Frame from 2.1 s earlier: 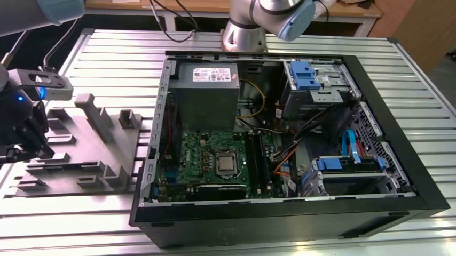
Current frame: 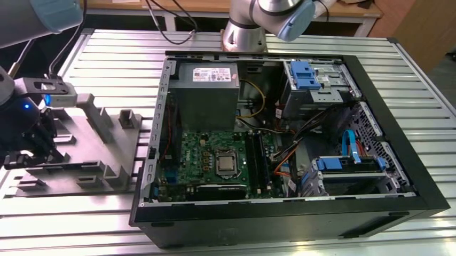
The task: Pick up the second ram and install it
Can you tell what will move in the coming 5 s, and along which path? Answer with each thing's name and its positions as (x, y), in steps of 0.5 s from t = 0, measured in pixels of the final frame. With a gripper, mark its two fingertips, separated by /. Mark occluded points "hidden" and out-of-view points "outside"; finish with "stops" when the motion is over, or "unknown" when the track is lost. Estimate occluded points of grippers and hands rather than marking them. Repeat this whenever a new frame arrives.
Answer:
gripper: (58, 161)/(58, 161) (59, 162)/(59, 162) (60, 163)/(60, 163) (61, 162)/(60, 164) (62, 158)/(58, 168) stops

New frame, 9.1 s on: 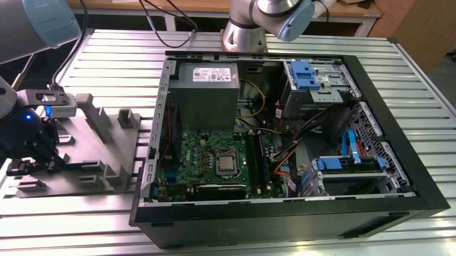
dark RAM stick: (64, 168) (63, 168) (63, 168) (62, 168) (62, 168) (61, 167) (58, 165) (55, 163) (53, 160) (49, 155) (45, 150)
gripper: (60, 166)/(60, 167) (60, 166)/(60, 167) (59, 165)/(59, 165) (59, 165)/(59, 165) (59, 165)/(59, 165) (59, 165)/(59, 165) (58, 163)/(57, 164) (55, 161)/(55, 162) (52, 158)/(52, 159) (47, 154)/(47, 154) (41, 148)/(40, 148)

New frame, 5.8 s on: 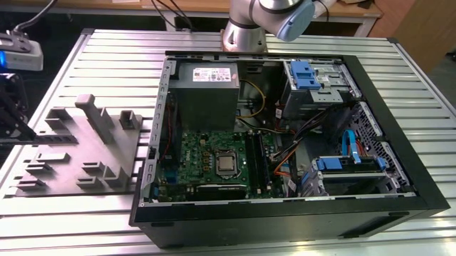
dark RAM stick: (35, 140) (31, 137) (29, 135) (28, 134) (26, 131) (21, 126) (15, 121) (11, 117) (8, 113) (5, 110) (2, 107)
gripper: (30, 138)/(29, 139) (26, 134)/(25, 135) (23, 132)/(23, 133) (23, 132)/(22, 133) (20, 129)/(20, 130) (14, 124)/(13, 125) (8, 118)/(7, 119) (3, 113)/(2, 114) outside outside outside

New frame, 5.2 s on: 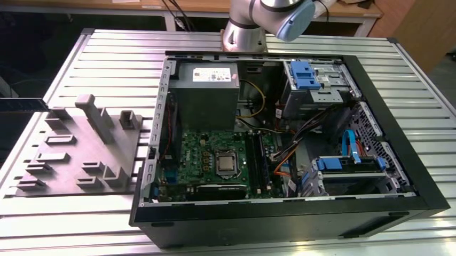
dark RAM stick: (1, 105) (1, 105) (2, 105) (6, 105) (13, 105) (25, 105) (37, 105) (49, 105) (60, 105) (76, 104) (92, 104)
gripper: outside outside outside outside (4, 102)/(3, 103) (14, 102)/(13, 103) (24, 102)/(23, 102) (39, 102)/(38, 102) (55, 101)/(55, 102) (71, 101)/(71, 102) (88, 101)/(87, 102)

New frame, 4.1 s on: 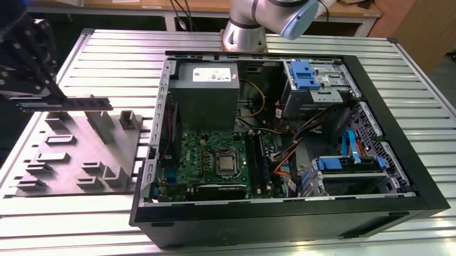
dark RAM stick: (63, 105) (79, 104) (95, 104) (111, 104) (126, 104) (141, 104) (157, 105) (172, 105) (187, 104) (201, 104) (215, 104)
gripper: (59, 101)/(58, 102) (75, 101)/(74, 102) (91, 102)/(90, 102) (107, 102)/(106, 102) (122, 102)/(122, 103) (138, 102)/(138, 103) (153, 102)/(153, 103) (168, 102)/(168, 103) (183, 102)/(183, 103) (198, 102)/(198, 103) (213, 102)/(213, 103)

